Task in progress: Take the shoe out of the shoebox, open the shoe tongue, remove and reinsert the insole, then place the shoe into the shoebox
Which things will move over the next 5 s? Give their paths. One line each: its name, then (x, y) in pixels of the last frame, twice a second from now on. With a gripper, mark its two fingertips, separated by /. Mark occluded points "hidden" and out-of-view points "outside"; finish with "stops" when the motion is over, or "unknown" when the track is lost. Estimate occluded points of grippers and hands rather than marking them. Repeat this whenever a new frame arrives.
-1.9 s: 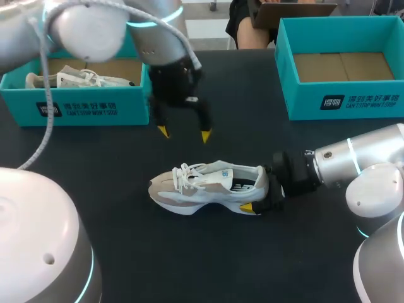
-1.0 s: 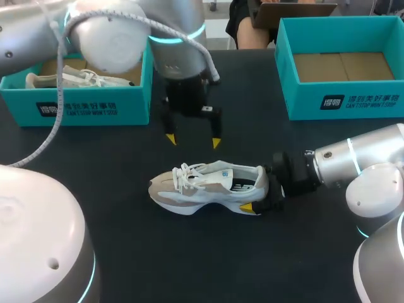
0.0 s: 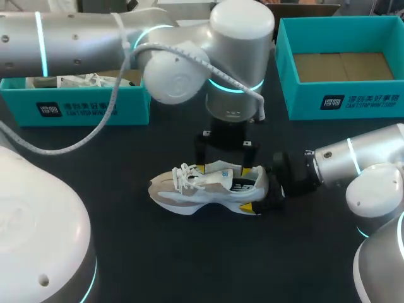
robot's left gripper: (205, 172)/(239, 174) (207, 178)/(240, 182) (195, 179)/(227, 184) (191, 174)/(213, 177) (191, 170)/(193, 170) (166, 168)/(168, 168) (155, 181)/(159, 181) (137, 173)/(166, 179) (148, 142)/(180, 156) (168, 122)/(191, 145) (199, 122)/(201, 133)

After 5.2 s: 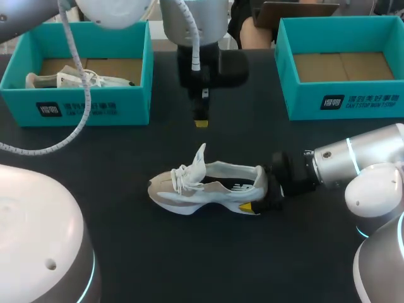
blue and black insole: (210, 187) (210, 187) (210, 187) (210, 187) (210, 187) (210, 187) (210, 187) (210, 187) (210, 186) (211, 180) (213, 174)
robot's left gripper: (202, 126)/(202, 129) (209, 144)/(209, 145) (228, 165)/(228, 165) (232, 180)/(231, 180) (234, 179)/(234, 180) (228, 192)/(228, 193) (225, 192)/(221, 202) (225, 195)/(224, 202) (223, 191)/(223, 192) (215, 174)/(215, 174) (221, 168)/(221, 169)

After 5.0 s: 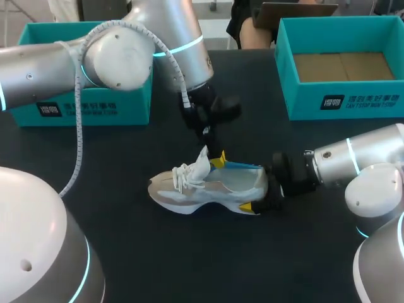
blue and black insole: (213, 174) (223, 172) (223, 172) (225, 170) (231, 157) (237, 122) (231, 91) (221, 80) (217, 72) (219, 73) (229, 86)
robot's left gripper: (221, 168)/(221, 169) (233, 165)/(232, 170) (237, 162)/(235, 175) (241, 163)/(242, 176) (247, 164)/(247, 166) (256, 116)/(256, 118) (242, 77)/(242, 79) (236, 80)/(236, 82) (230, 53)/(230, 54) (233, 36)/(233, 35) (246, 58)/(246, 57)

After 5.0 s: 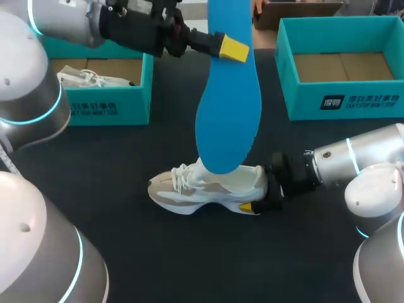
blue and black insole: (229, 86) (230, 97) stops
robot's left gripper: (246, 58)/(246, 57) (248, 69)/(248, 68) stops
robot's right gripper: (240, 210)/(239, 185) (240, 210)/(239, 185) (240, 210)/(239, 185) (240, 211)/(239, 184) (242, 208)/(242, 181) (243, 203)/(242, 177) (241, 198)/(240, 171) (246, 196)/(245, 170) (246, 192)/(246, 165) (244, 190)/(247, 164) (252, 185)/(252, 157)

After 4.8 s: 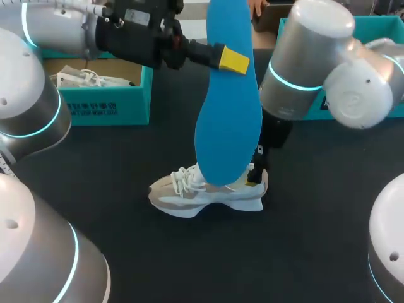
white and beige sneaker: (209, 188) (209, 188) (209, 188) (209, 188) (208, 187) (207, 180) (209, 171) (221, 168) (225, 172) (220, 177) (217, 178)
robot's right gripper: (249, 187)/(251, 160) (251, 186)/(250, 158) (243, 177)/(239, 151) (230, 185)/(226, 163) (227, 180)/(227, 176) (227, 174)/(227, 173) (229, 176)/(230, 176) (236, 176)/(237, 176) (242, 187)/(243, 187) (234, 191)/(235, 191) (220, 188)/(240, 191)

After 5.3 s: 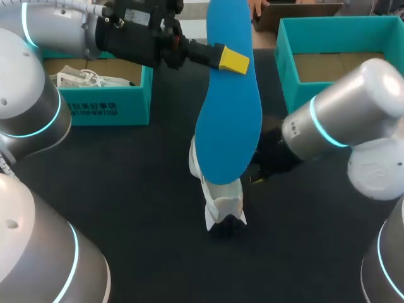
blue and black insole: (229, 97) (229, 97) (229, 97) (229, 97) (226, 92) (220, 82) (212, 78) (208, 82) (206, 88) (206, 98) (204, 111)
robot's left gripper: (247, 70)/(247, 69) (247, 70)/(247, 69) (247, 70)/(247, 69) (247, 70)/(247, 69) (246, 72)/(247, 71) (232, 78)/(232, 79) (225, 80)/(225, 82) (222, 86)/(223, 88) (220, 92)/(221, 96) (218, 100)/(218, 102) (213, 123)/(213, 125)
robot's right gripper: (221, 180)/(249, 182) (230, 167)/(256, 172) (234, 139)/(250, 152) (248, 120)/(254, 139) (255, 114)/(258, 136) stops

